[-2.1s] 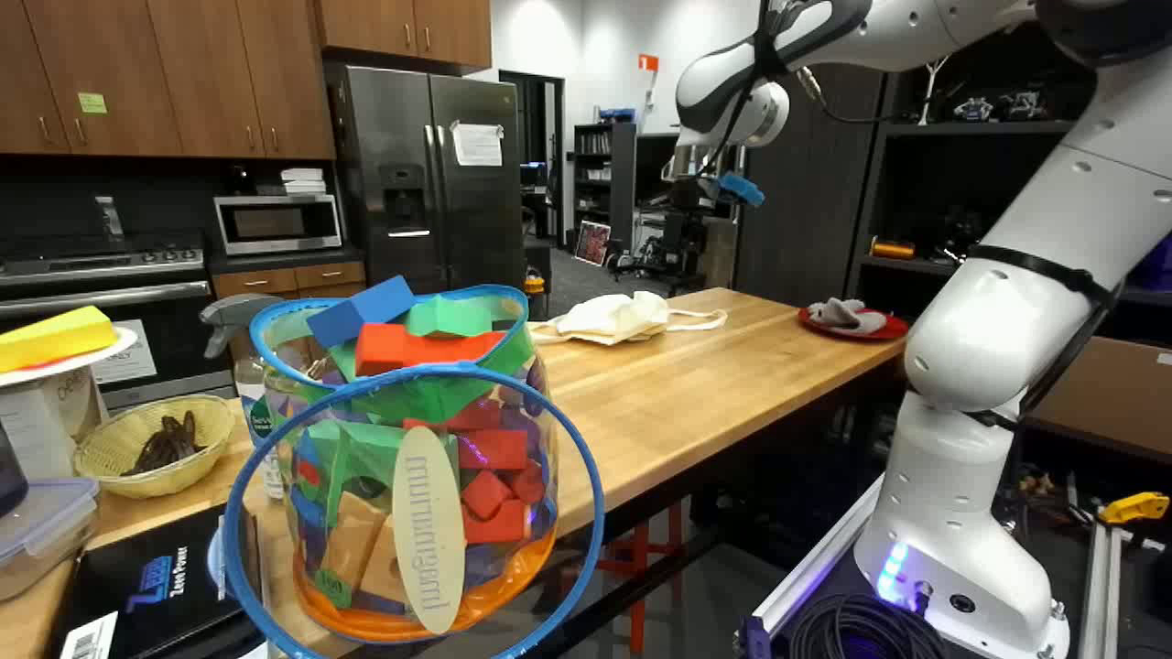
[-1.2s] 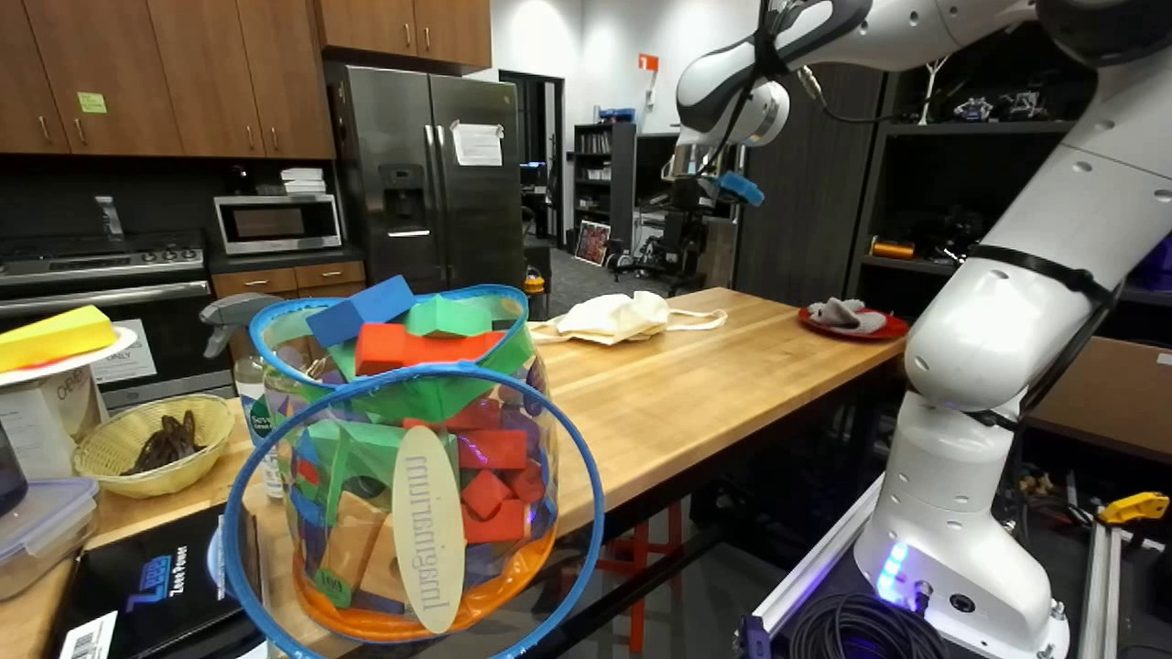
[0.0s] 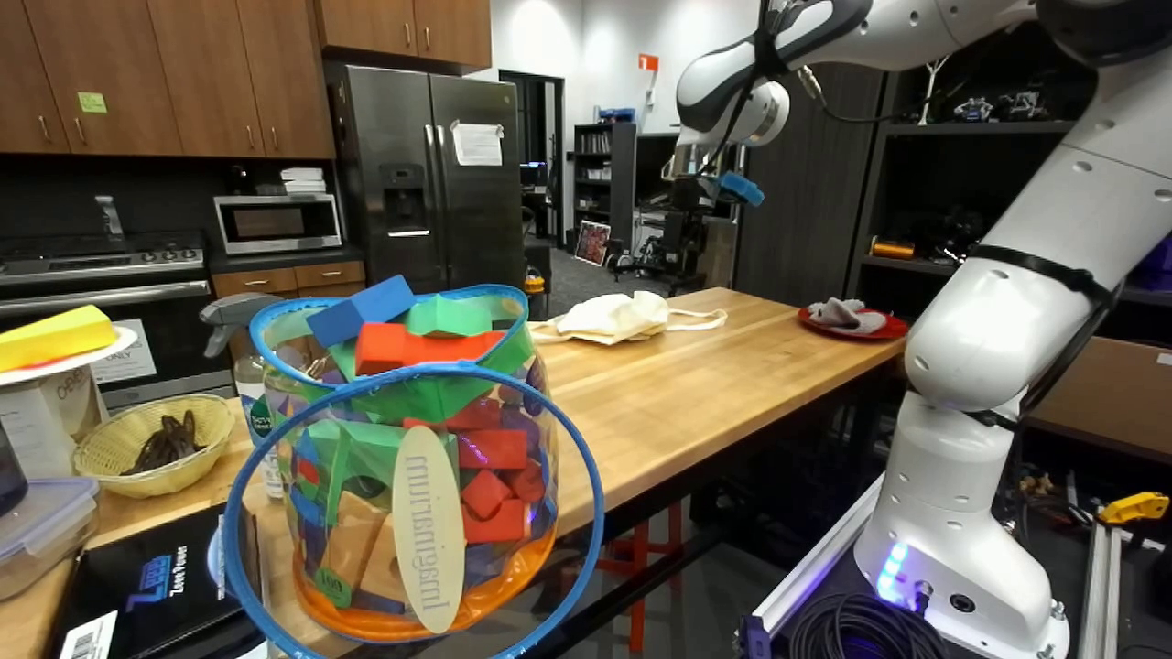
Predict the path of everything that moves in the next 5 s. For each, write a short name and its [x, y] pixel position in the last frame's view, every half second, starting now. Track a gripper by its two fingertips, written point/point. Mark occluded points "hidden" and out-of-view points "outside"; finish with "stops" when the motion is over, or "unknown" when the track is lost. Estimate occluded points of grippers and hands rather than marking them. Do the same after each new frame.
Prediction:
gripper: [688, 279]/[671, 279] [679, 265]/[661, 265] [673, 230]/[654, 232] [671, 225]/[650, 229] [668, 237]/[648, 243] [667, 243]/[648, 249] [666, 244]/[647, 251] [651, 263]/[630, 269] [646, 299]/[624, 308] [647, 311]/[626, 322] [642, 318]/[633, 323]

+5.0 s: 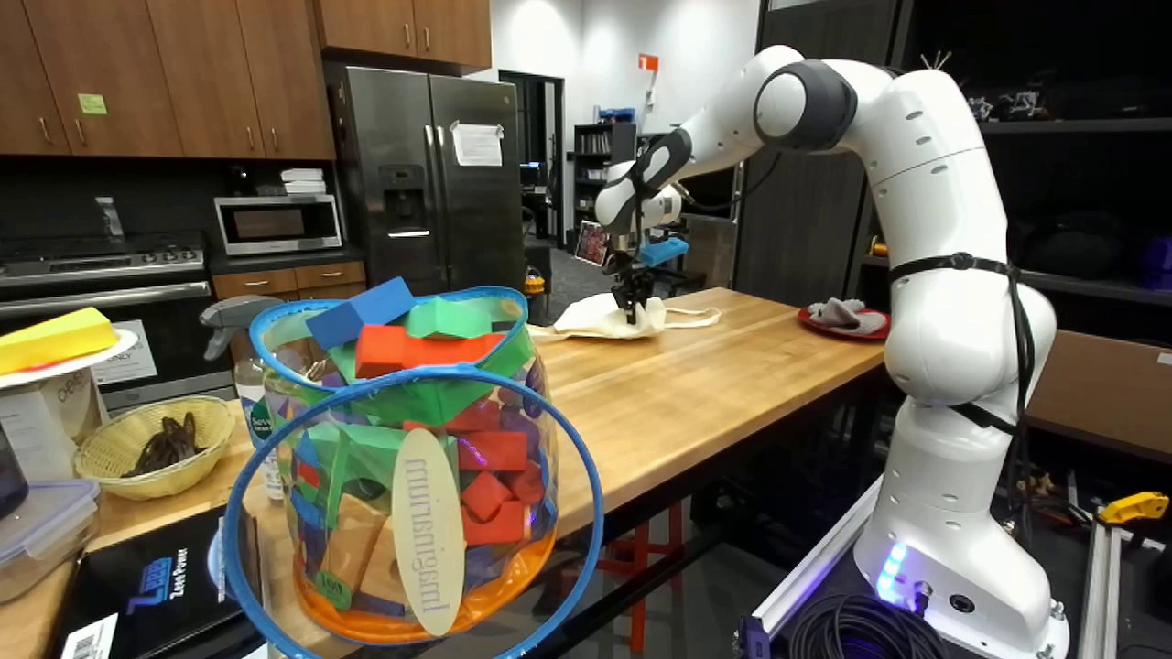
cream canvas tote bag: [613, 318] [608, 318] [603, 318] [604, 325] [620, 334] [648, 348] [659, 353] stops
gripper: [642, 318]/[633, 323] [631, 320]/[630, 320] [622, 306]/[621, 307] [633, 313]/[632, 313] [664, 338]/[663, 338] [707, 365]/[706, 366] [718, 369]/[717, 370] stops

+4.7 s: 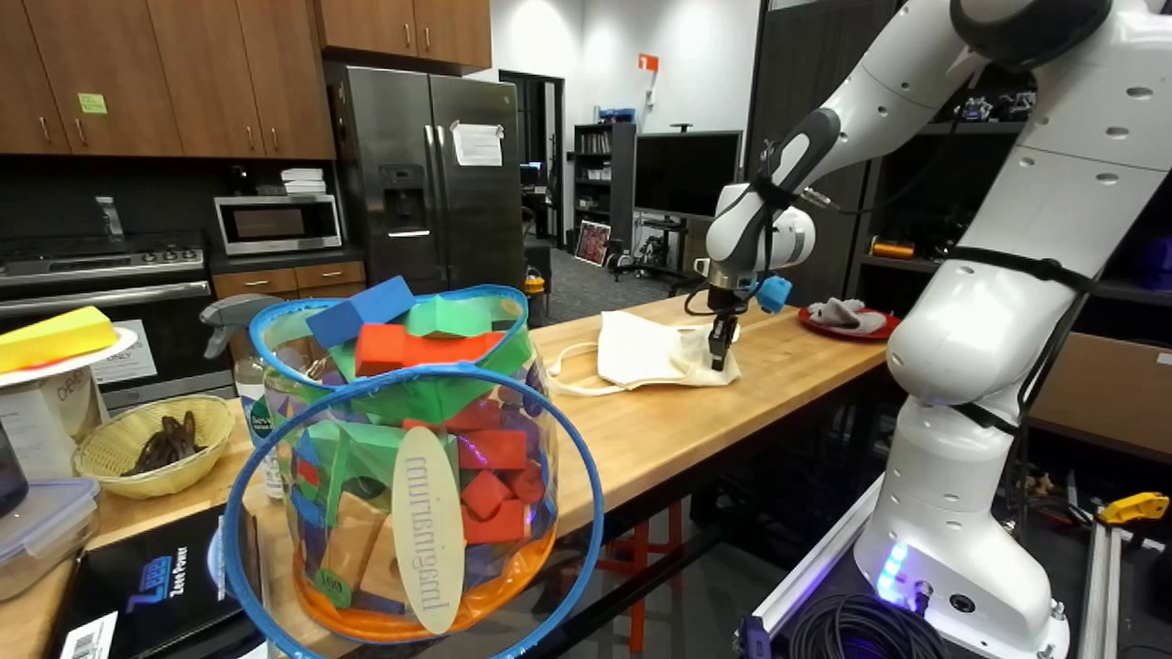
cream canvas tote bag: [659, 353] [659, 353] [654, 352] [610, 342] [570, 340] [566, 328] [574, 275] [552, 209] [530, 142] [537, 122] [555, 118]
gripper: [718, 370]/[717, 371] [718, 370]/[717, 371] [715, 368]/[714, 369] [652, 341]/[652, 342] [603, 343]/[603, 344] [600, 309]/[601, 310] [578, 193]/[578, 194] [538, 98]/[539, 100] outside outside outside

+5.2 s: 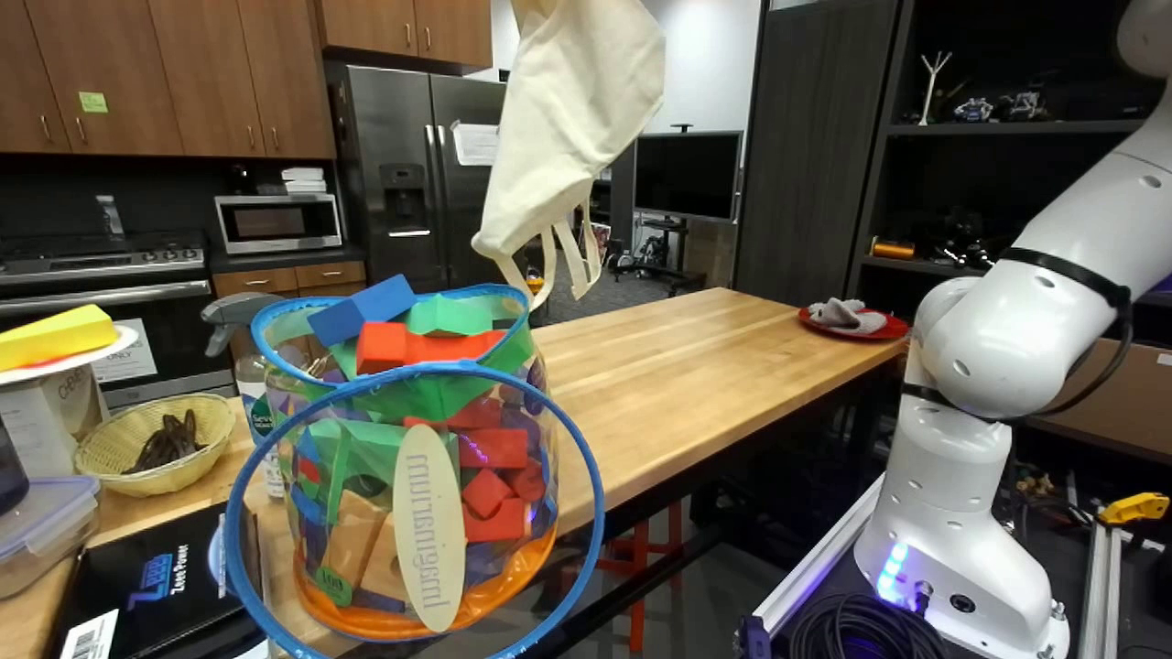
cream canvas tote bag: [568, 115] [577, 127] [516, 168] [494, 162] [463, 201] [431, 251] [428, 285] [429, 298] stops
gripper: outside outside [491, 20]/[493, 24] [439, 2]/[442, 6] [372, 51]/[376, 55] [352, 195]/[357, 197] [366, 275]/[371, 277] [367, 277]/[372, 279] [350, 265]/[389, 281] stops

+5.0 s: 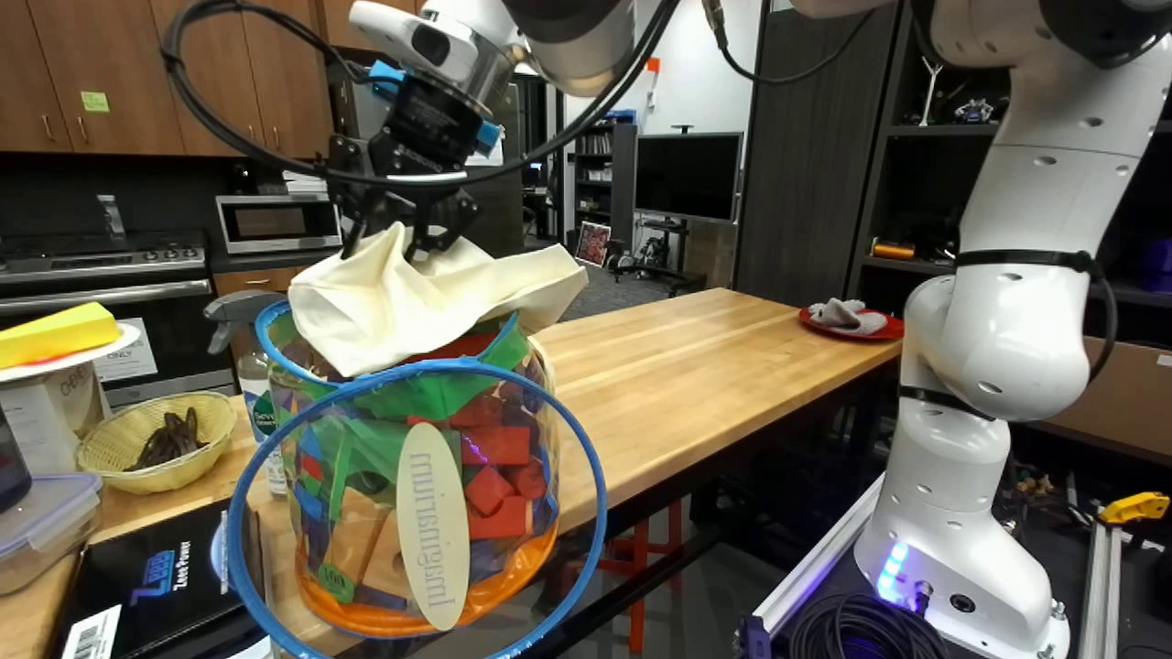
cream canvas tote bag: [432, 298] [432, 297] [434, 278] [441, 244] [471, 271] [508, 304] [547, 337] [579, 359] [597, 358] [615, 357] [634, 351]
gripper: [348, 262]/[396, 282] [377, 277]/[379, 278] [373, 251]/[375, 252] [378, 185]/[380, 186] [436, 194]/[437, 195] [488, 255]/[489, 255] [539, 303]/[540, 303] [642, 352]/[642, 353] [658, 358]/[659, 358] [676, 345]/[676, 346] [683, 320]/[683, 320]

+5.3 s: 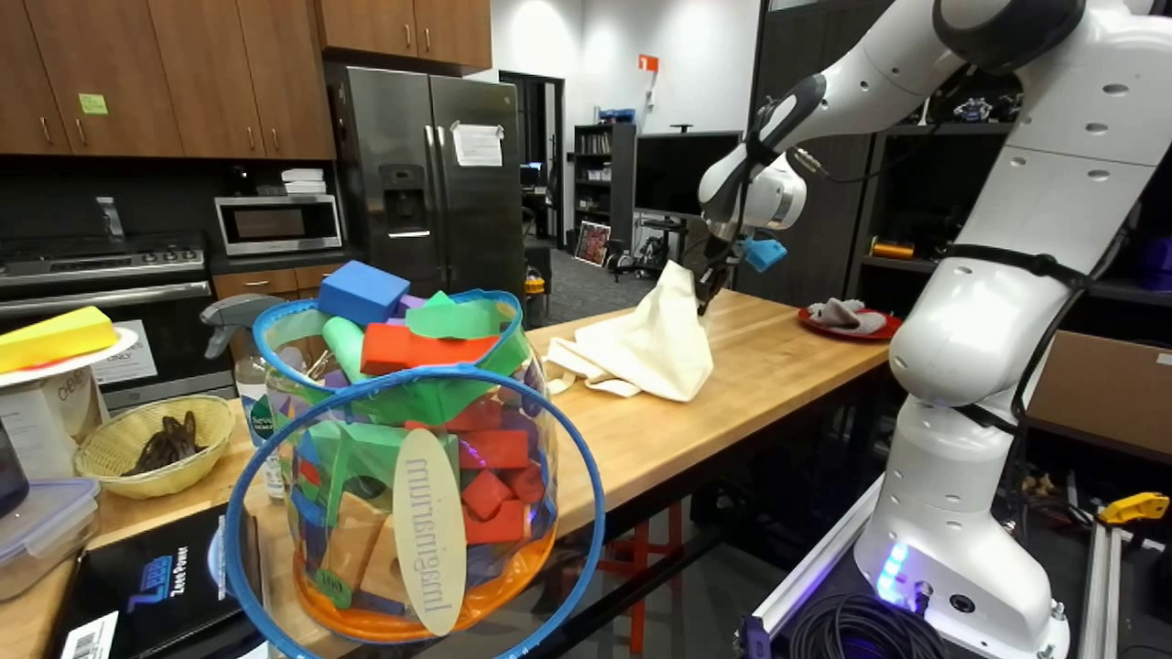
cream canvas tote bag: [646, 344] [673, 342] [696, 338] [714, 332] [720, 322] [725, 312] [723, 309] [723, 309] [721, 308] [709, 300] [690, 286]
gripper: [700, 315]/[699, 315] [727, 323]/[727, 323] [746, 320]/[746, 320] [767, 300]/[766, 300] [752, 271]/[752, 271] [749, 267]/[748, 267] [744, 263]/[744, 263] [743, 261]/[743, 262] [739, 259]/[739, 260] [729, 256]/[730, 256] [646, 207]/[646, 207]

